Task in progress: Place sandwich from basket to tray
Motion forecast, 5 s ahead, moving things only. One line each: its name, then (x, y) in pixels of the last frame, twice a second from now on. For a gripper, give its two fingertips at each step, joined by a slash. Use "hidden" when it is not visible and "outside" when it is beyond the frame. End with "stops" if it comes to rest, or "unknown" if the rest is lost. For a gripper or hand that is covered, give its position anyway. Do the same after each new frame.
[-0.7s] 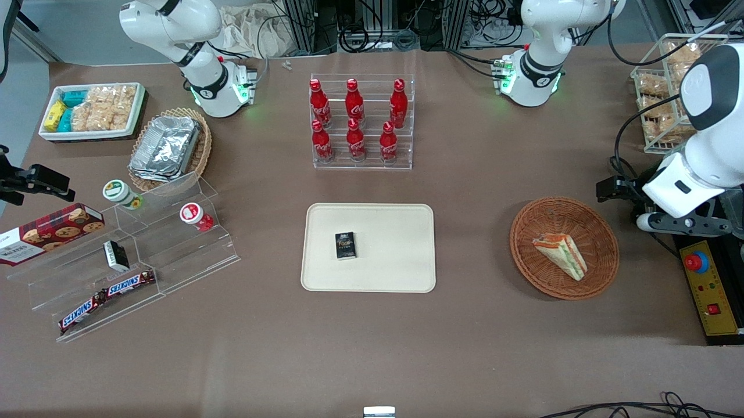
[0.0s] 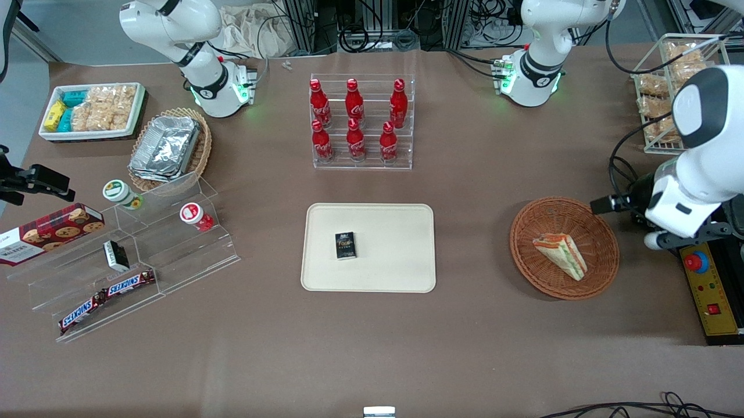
gripper: (595, 218)/(634, 210) (580, 254)/(603, 230) (570, 263)/(586, 237) (562, 259)/(578, 234) (562, 258)/(572, 240) (569, 261)/(573, 254) (552, 255)/(557, 251) (452, 236)/(459, 235) (421, 237)/(427, 237) (410, 244)/(425, 242) (409, 250)/(439, 243)

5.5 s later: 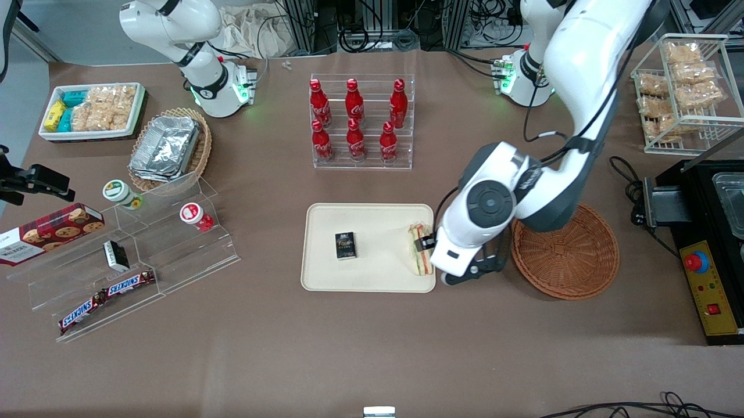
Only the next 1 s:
gripper: (429, 252)/(462, 240) (466, 248)/(503, 237) (551, 231)/(593, 227)

